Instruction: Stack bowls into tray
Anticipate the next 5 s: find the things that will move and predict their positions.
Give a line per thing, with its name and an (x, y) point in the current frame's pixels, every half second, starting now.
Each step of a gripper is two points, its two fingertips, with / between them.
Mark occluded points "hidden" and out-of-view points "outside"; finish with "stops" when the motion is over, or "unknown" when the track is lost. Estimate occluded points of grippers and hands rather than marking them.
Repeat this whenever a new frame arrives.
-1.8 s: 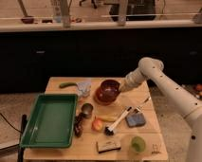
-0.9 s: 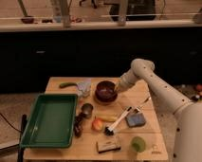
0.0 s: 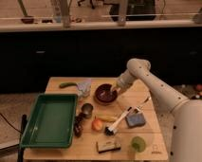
dark maroon bowl: (106, 93) (106, 93) (106, 93) (106, 93) (106, 91) (106, 90) (108, 89) (108, 89) (107, 89) (105, 89) (103, 90)
reddish-brown bowl: (106, 95) (106, 95) (106, 95) (106, 95) (105, 94) (106, 92) (107, 91) (108, 91) (106, 91) (104, 91) (102, 92)
robot's right gripper: (123, 96)/(107, 90) (123, 98)/(107, 92) (123, 100)/(107, 93) (120, 101)/(105, 93) (115, 99)/(108, 95) (114, 97)/(113, 96) (115, 96)/(114, 96) (116, 96)/(115, 96) (117, 95)/(116, 95) (116, 94)/(115, 93) (114, 93)/(111, 92)

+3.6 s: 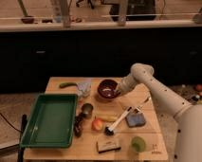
dark maroon bowl: (108, 89) (106, 89) (104, 89) (102, 90) (100, 90) (98, 91) (97, 91) (95, 92) (93, 92) (91, 93) (89, 93)
reddish-brown bowl: (108, 90) (106, 91) (104, 91) (102, 92) (100, 92) (98, 93) (96, 93) (94, 94) (92, 94) (90, 94) (89, 95)
robot's right gripper: (116, 96)/(115, 95) (117, 95)/(116, 95) (116, 93)/(115, 93) (114, 94)/(111, 92) (111, 92)/(109, 92) (109, 93)/(107, 93) (108, 94)/(106, 94) (106, 96)/(104, 96) (104, 96)/(102, 96) (102, 98)/(100, 97) (101, 98)/(100, 97)

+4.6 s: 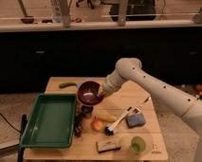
dark maroon bowl: (90, 93) (89, 93) (88, 94) (86, 95) (85, 96) (83, 96) (82, 97) (81, 98) (79, 98) (78, 99) (77, 100)
reddish-brown bowl: (90, 95) (89, 95) (87, 96) (86, 97) (85, 98) (83, 99) (82, 99) (80, 100) (79, 101) (78, 102) (76, 103)
robot's right gripper: (101, 98)/(99, 98) (101, 98)/(99, 97) (98, 98)/(97, 98) (96, 98)/(94, 98) (97, 99)/(95, 99) (94, 100)/(92, 99) (92, 100)/(90, 100) (91, 101)/(89, 101) (90, 104)/(88, 103) (90, 104)/(88, 104) (89, 105)/(87, 104)

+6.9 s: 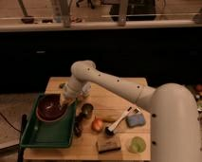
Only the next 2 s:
dark maroon bowl: (52, 107) (50, 109) (49, 112) (48, 116) (48, 118)
reddish-brown bowl: (51, 109) (49, 111) (48, 114) (48, 118) (48, 120)
robot's right gripper: (64, 108)/(62, 108) (62, 109)/(60, 110) (60, 112)/(58, 113) (59, 116)/(57, 116) (63, 117)/(53, 119)

